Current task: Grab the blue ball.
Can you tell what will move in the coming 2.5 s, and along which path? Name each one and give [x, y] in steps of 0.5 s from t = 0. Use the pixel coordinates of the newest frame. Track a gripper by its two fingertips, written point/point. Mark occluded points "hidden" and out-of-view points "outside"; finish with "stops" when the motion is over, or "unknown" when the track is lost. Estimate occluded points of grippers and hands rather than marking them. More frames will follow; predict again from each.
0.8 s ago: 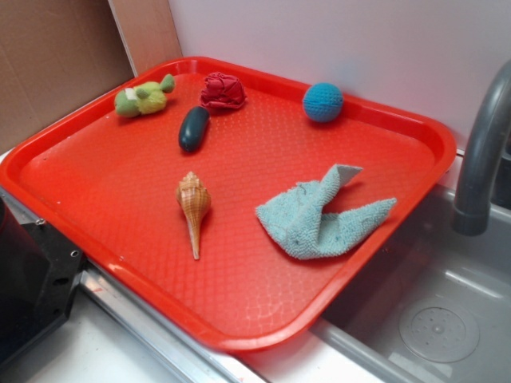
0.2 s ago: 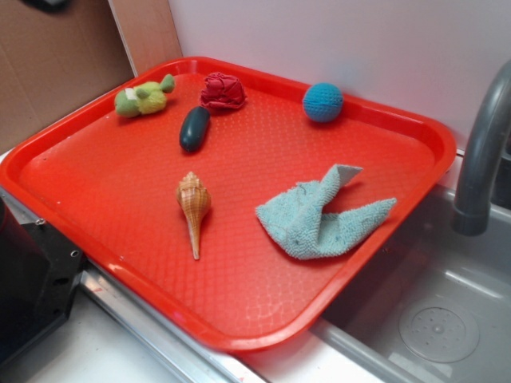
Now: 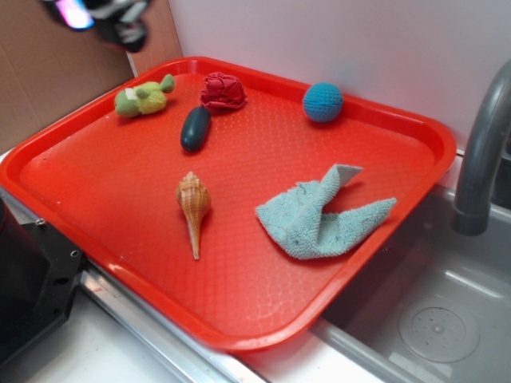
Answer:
blue crocheted ball: [323, 102] [323, 102] [323, 102] [323, 102] hidden [219, 13]
black robot gripper: [62, 19]/[133, 47] [185, 48]/[245, 78] [252, 79]/[306, 114] [288, 101]/[333, 134] [274, 89]/[309, 120] [179, 26]/[215, 52]

